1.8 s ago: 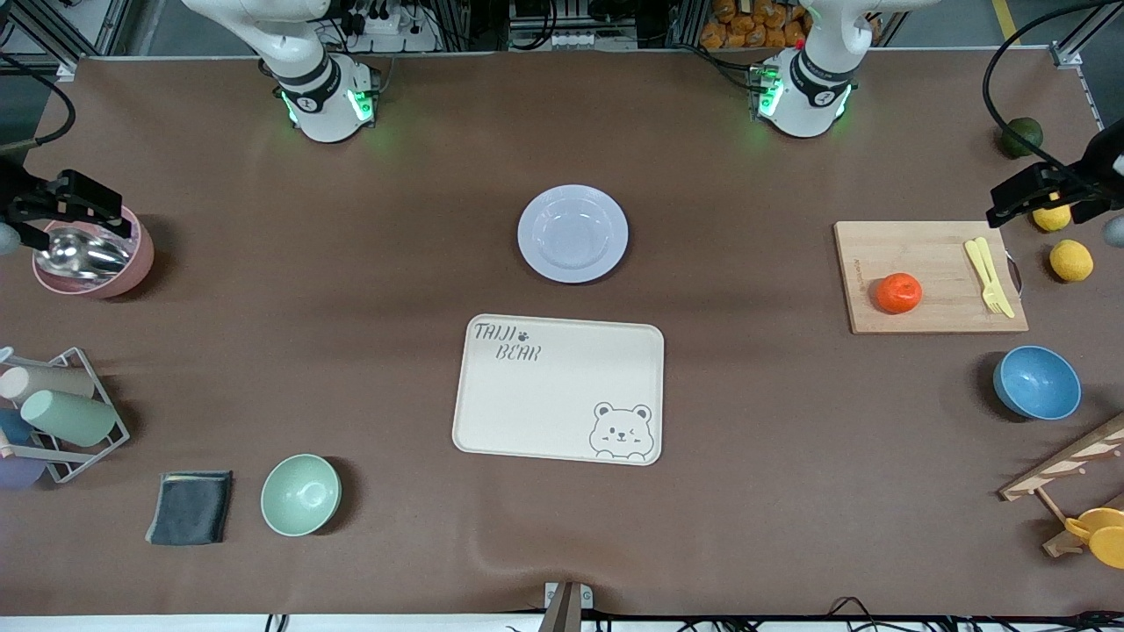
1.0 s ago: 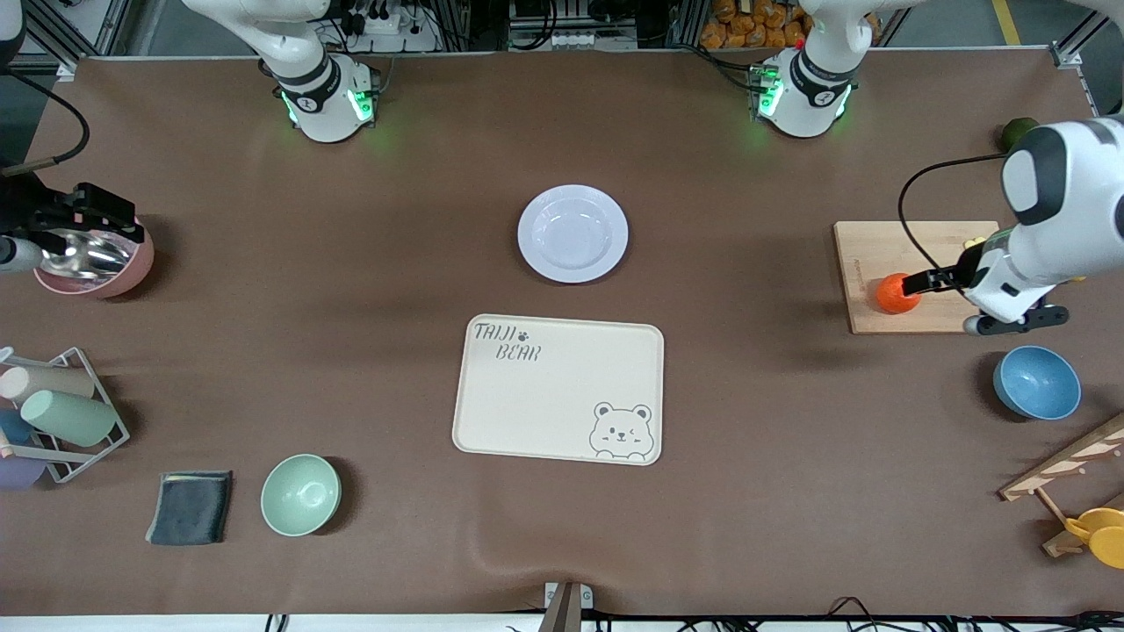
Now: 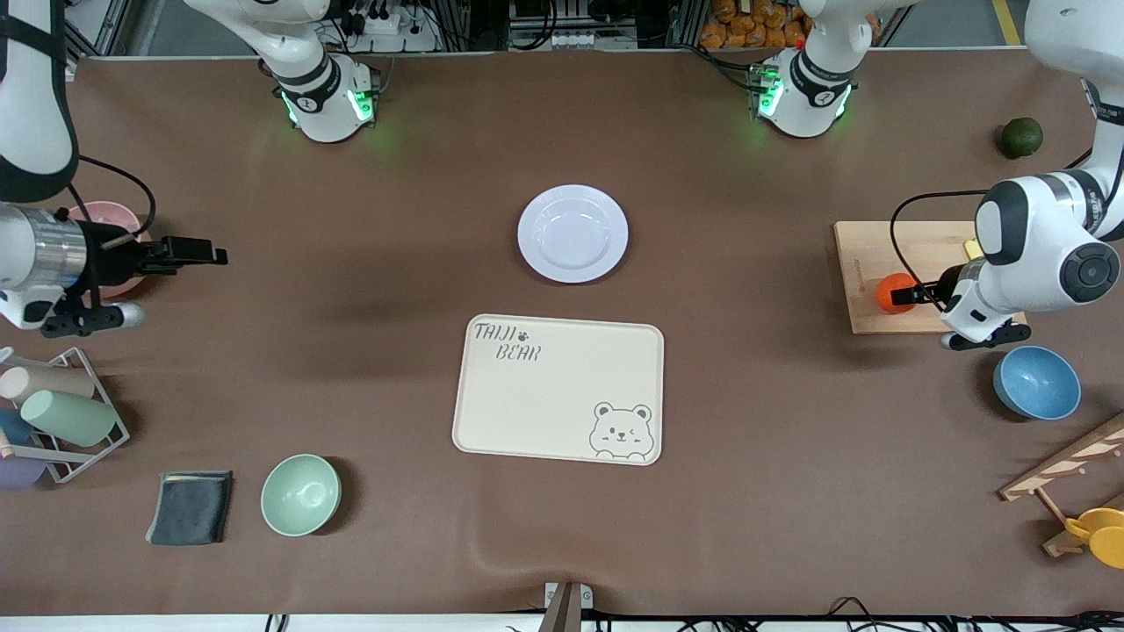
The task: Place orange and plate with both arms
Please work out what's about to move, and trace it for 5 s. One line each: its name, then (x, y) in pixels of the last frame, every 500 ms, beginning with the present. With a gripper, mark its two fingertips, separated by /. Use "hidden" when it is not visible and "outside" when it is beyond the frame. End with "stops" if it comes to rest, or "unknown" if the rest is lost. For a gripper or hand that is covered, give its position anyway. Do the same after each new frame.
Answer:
orange: (897, 293) (897, 293) (897, 293) (897, 293) (894, 301) (834, 307) (720, 273) (633, 247) (589, 238) (573, 235) (573, 235)
robot's left gripper: (897, 297)/(944, 289) (891, 296)/(936, 288) (880, 298)/(923, 290) (876, 297)/(916, 289) (877, 304)/(911, 299) (822, 311)/(857, 306) (698, 281)/(733, 268) (619, 259)/(649, 240) (572, 249)/(598, 228) (554, 243)/(578, 222) (555, 248)/(585, 221)
robot's right gripper: (177, 267)/(224, 257) (234, 265)/(269, 257) (273, 270)/(301, 265) (319, 271)/(338, 269) (349, 271)/(363, 271) (370, 275)/(382, 274) (402, 275)/(414, 273) (438, 274)/(451, 270) (461, 270)/(476, 265) (470, 268)/(484, 263) (476, 267)/(490, 261)

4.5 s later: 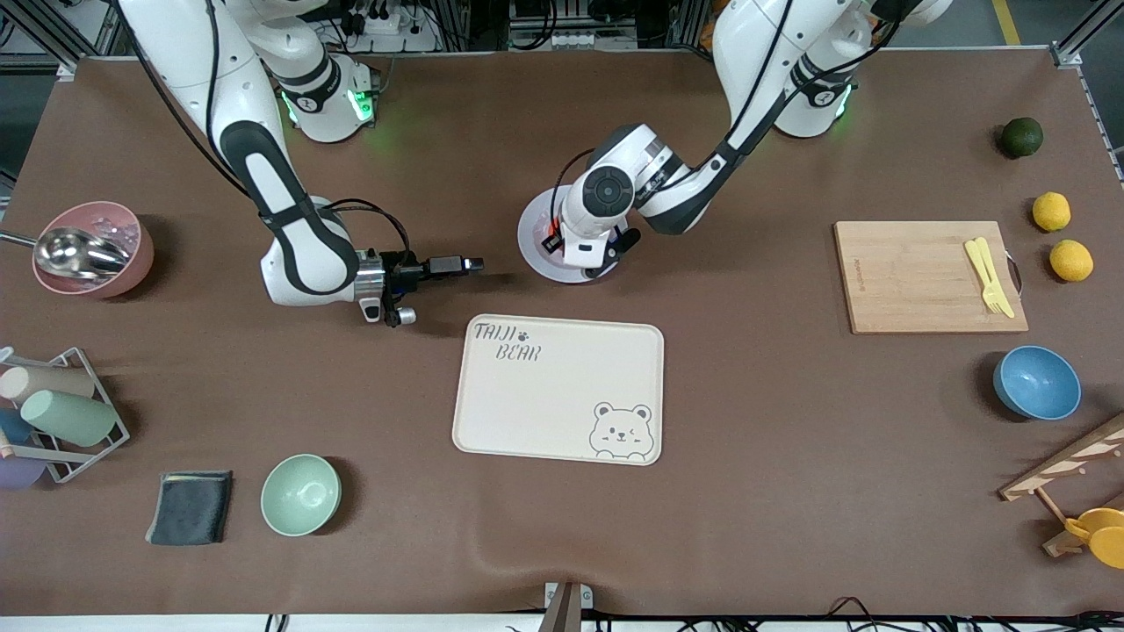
orange: (573, 235) (573, 235) (573, 235) (573, 235) (573, 235) (573, 235) (573, 236) (575, 241) (580, 250) (584, 257) (561, 309)
white plate: (573, 233) (573, 233) (573, 233) (573, 233) (573, 233) (573, 233) (573, 233) (577, 234) (582, 239) (586, 247) (566, 298)
robot's left gripper: (554, 242)/(578, 221) (555, 248)/(585, 221) (556, 248)/(590, 219) (648, 260)/(688, 228) (785, 284)/(842, 260) (846, 282)/(908, 263) (888, 274)/(953, 257) (956, 251)/(1030, 240) (958, 242)/(1035, 237) stops
robot's right gripper: (470, 268)/(484, 263) (475, 267)/(490, 261) (491, 264)/(507, 257) (508, 255)/(521, 245) (519, 250)/(532, 240) (521, 251)/(531, 242) (528, 249)/(538, 242) (540, 245)/(542, 243) (545, 250)/(547, 248) (548, 254)/(550, 252) (525, 298)/(526, 297)

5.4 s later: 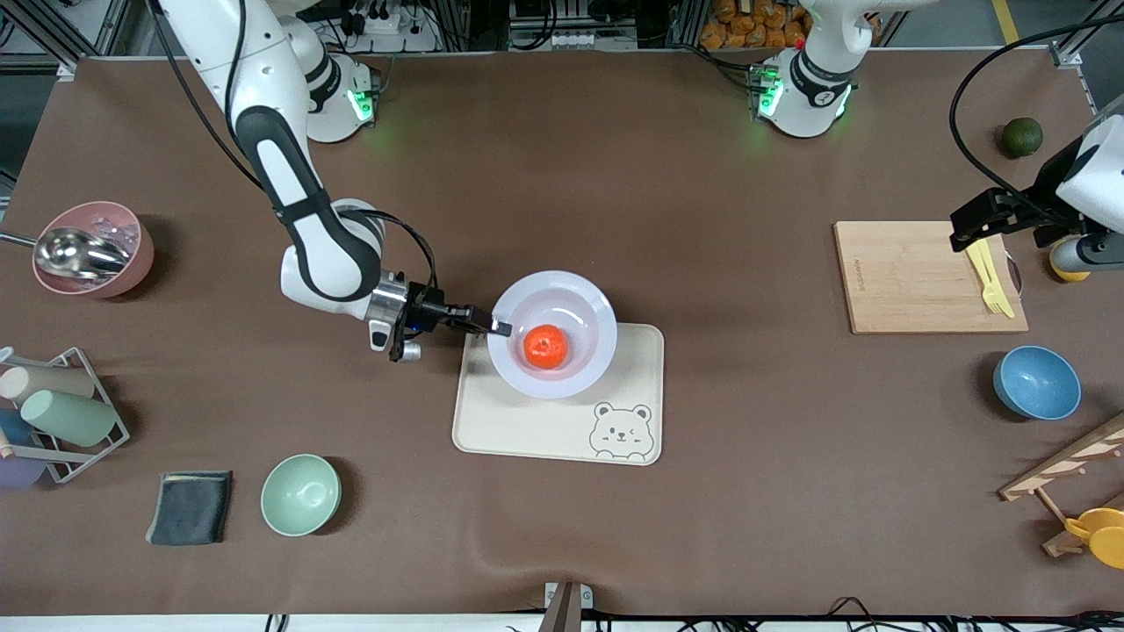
orange: (544, 346) (549, 378) (557, 383) stops
white plate: (551, 334) (555, 367) (564, 372) stops
robot's right gripper: (511, 332)/(512, 331) (514, 364)/(516, 364) (524, 365)/(526, 365) (527, 365)/(529, 365) (517, 367)/(534, 366) (508, 367)/(530, 367) (500, 366)/(524, 370) (466, 362)/(492, 365) (361, 353)/(393, 352) (235, 339)/(276, 334) (157, 317)/(207, 306)

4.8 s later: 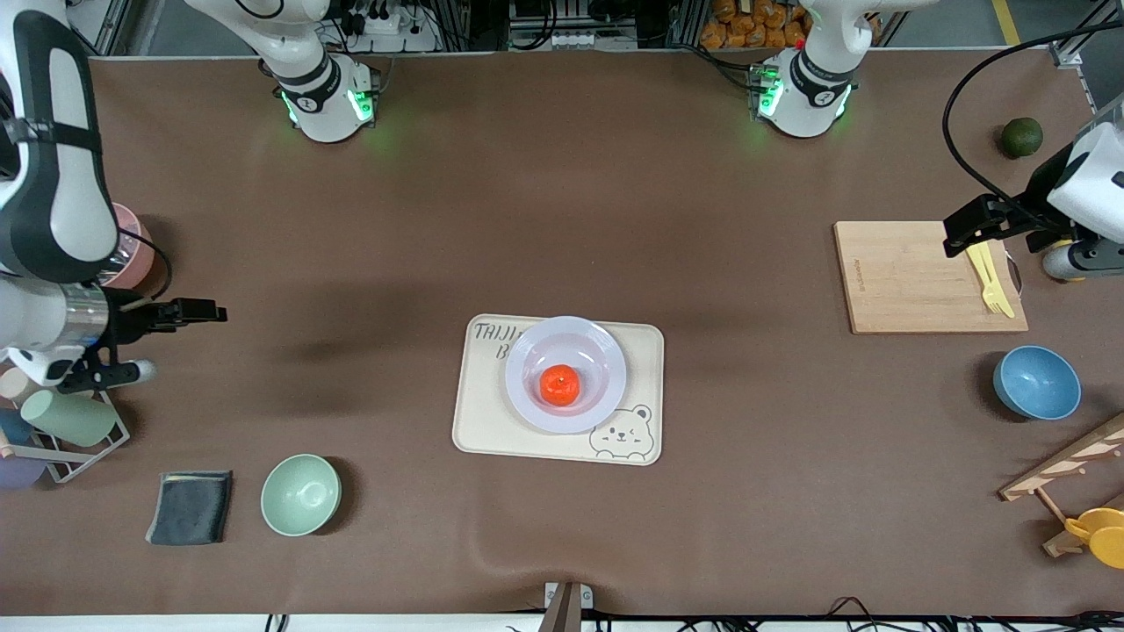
robot's left gripper: (950, 251)/(1026, 245) (955, 250)/(1031, 244) (961, 248)/(1039, 242) (965, 244)/(1043, 237) (973, 241)/(1051, 234) (986, 235)/(1064, 226) (981, 229)/(1060, 221) (978, 229)/(1057, 221) (974, 228)/(1052, 221) (971, 223)/(1049, 215) (970, 221)/(1047, 213)
robot's right gripper: (175, 325)/(222, 315) (122, 285)/(176, 275) (92, 256)/(158, 242) (66, 258)/(138, 245) (62, 260)/(133, 248) (63, 259)/(135, 248) (64, 256)/(135, 250) (71, 255)/(143, 248) stops

